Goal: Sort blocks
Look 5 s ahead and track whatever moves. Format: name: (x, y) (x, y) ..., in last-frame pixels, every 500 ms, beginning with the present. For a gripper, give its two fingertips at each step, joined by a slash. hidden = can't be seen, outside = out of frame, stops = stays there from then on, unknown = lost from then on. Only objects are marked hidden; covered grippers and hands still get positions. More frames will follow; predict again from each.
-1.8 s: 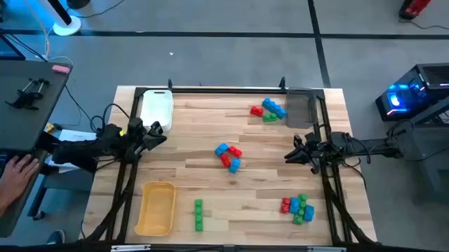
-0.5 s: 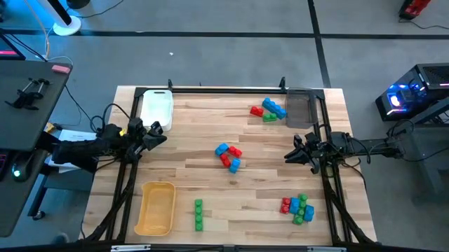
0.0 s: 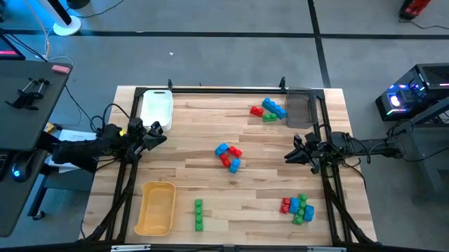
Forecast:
red block: (286, 205) (286, 205) (286, 205) (286, 205) (286, 205) (286, 205) hidden hidden hidden (267, 189) (265, 189)
robot's right gripper: (284, 158)/(284, 158) (284, 158)/(284, 158) (284, 158)/(284, 158) (284, 147)/(284, 147) (286, 138)/(286, 138) (272, 190)/(272, 190) (289, 207)/(291, 206) (292, 208)/(292, 207) (286, 199)/(286, 199) (269, 188)/(269, 188) (269, 192)/(267, 186)

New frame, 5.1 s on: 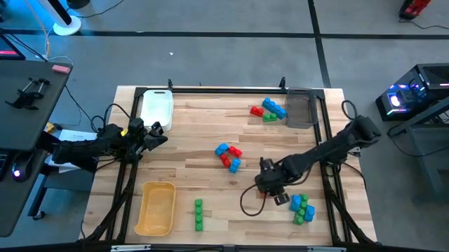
red block: (265, 189) hidden hidden hidden (306, 109) hidden hidden hidden (304, 102) stops
red block: (257, 111) (257, 111) (257, 111) (257, 111) (257, 111) (257, 111) (257, 111) (257, 111) hidden (258, 111) (254, 99)
robot's left gripper: (167, 139)/(167, 139) (167, 139)/(167, 139) (167, 139)/(167, 139) (167, 139)/(167, 139) (167, 139)/(167, 139) (167, 139)/(167, 139) (168, 132)/(168, 132) (187, 125)/(187, 125) (199, 105)/(201, 109) (201, 108)/(204, 112) (187, 79)/(191, 83)
robot's right gripper: (269, 192)/(266, 184) (268, 191)/(264, 185) (275, 147)/(275, 146) (305, 104)/(306, 104) (304, 99)/(310, 98) (276, 105)/(281, 103) (259, 117)/(263, 114) (245, 108)/(251, 104) (254, 109)/(257, 103) (256, 113)/(259, 107) (251, 101)/(252, 101)

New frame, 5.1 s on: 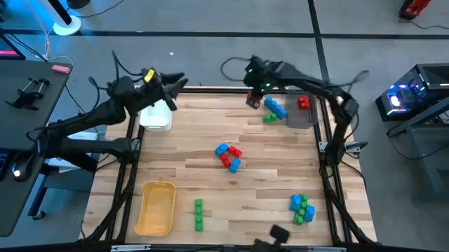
red block: (253, 97) (288, 101) (295, 109) (291, 109) (291, 109) (291, 109) (291, 109) hidden (291, 109) hidden (291, 109)
red block: (235, 152) (235, 152) (235, 152) (235, 152) (235, 152) (235, 152) (236, 142) (280, 112) (297, 112) hidden (299, 113)
robot's left gripper: (184, 73)/(188, 78) (205, 87)/(207, 91) (205, 87)/(207, 92) (204, 95)/(206, 100) (203, 99)/(206, 104) stops
robot's right gripper: (253, 95)/(253, 94) (299, 93)/(299, 93) (299, 100)/(305, 99) (267, 110)/(274, 107) (240, 144)/(245, 137) (233, 152)/(239, 144) (238, 144)/(238, 144) (283, 106)/(284, 106) (302, 110)/(305, 110) (276, 107)/(284, 107) (241, 145)/(248, 141)

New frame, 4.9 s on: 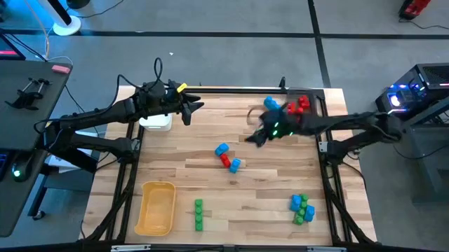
red block: (225, 160) (225, 160) hidden hidden hidden hidden (307, 114) hidden hidden hidden hidden
blue block: (222, 149) (222, 149) hidden (212, 139) (212, 139) (212, 139) (212, 139) (212, 139) (212, 139) (212, 139) hidden
robot's left gripper: (201, 99)/(204, 103) (202, 102)/(204, 107) (203, 104)/(205, 110) (204, 102)/(205, 108) (203, 100)/(205, 106) (203, 101)/(205, 106) (202, 98)/(204, 103) (205, 101)/(207, 105) (205, 118)/(208, 122) (207, 136)/(212, 139) (207, 138)/(212, 141)
robot's right gripper: (248, 139)/(253, 135) (223, 153)/(231, 148) (223, 164)/(231, 158) (243, 132)/(243, 131) (297, 110)/(297, 110) (306, 107)/(309, 107) (289, 102)/(299, 100) (254, 125)/(259, 120) (248, 131)/(253, 125) (253, 126)/(259, 120) (254, 125)/(259, 119)

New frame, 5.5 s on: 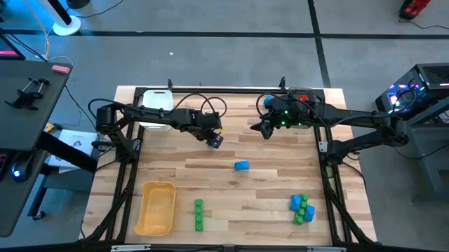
blue block: hidden hidden (212, 141) hidden hidden hidden hidden (163, 119) stops
robot's left gripper: (206, 136)/(213, 140) (209, 134)/(217, 137) (206, 140)/(214, 143) (207, 140)/(214, 143) (210, 140)/(213, 142) (161, 106)/(166, 107) (152, 111)/(159, 112) (175, 113)/(183, 115) (224, 147)/(225, 156) (242, 158)/(242, 167) (242, 158)/(243, 167)
robot's right gripper: (254, 125)/(259, 119) (254, 124)/(259, 118) (254, 124)/(259, 118) (254, 124)/(259, 118) (254, 123)/(260, 117) (254, 123)/(260, 117) (254, 122)/(260, 116) (254, 122)/(260, 116) (253, 115)/(258, 110) (256, 118)/(262, 113) (256, 118)/(262, 113)

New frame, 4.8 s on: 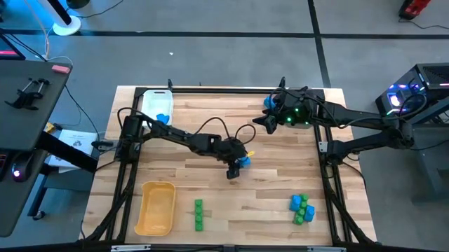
blue block: (244, 162) (245, 161) (244, 159) (240, 153) hidden hidden hidden hidden (156, 114) stops
blue block: (295, 203) (295, 203) (295, 203) (295, 203) (295, 203) (295, 203) (295, 203) (295, 203) (295, 203) (295, 202) (273, 185)
robot's left gripper: (242, 159)/(243, 168) (240, 156)/(243, 164) (240, 157)/(242, 165) (229, 140)/(230, 144) (170, 106)/(174, 108) (150, 107)/(159, 109) (187, 101)/(193, 105) (194, 96)/(199, 100) (196, 97)/(200, 101) (196, 97)/(200, 101) (199, 94)/(202, 101)
robot's right gripper: (256, 118)/(262, 113) (256, 119)/(262, 113) (256, 119)/(262, 113) (256, 118)/(261, 112) (256, 116)/(261, 110) (255, 115)/(260, 109) (266, 157)/(270, 152) (288, 200)/(298, 199) (293, 205)/(304, 204) (295, 202)/(296, 202) (269, 179)/(269, 179)

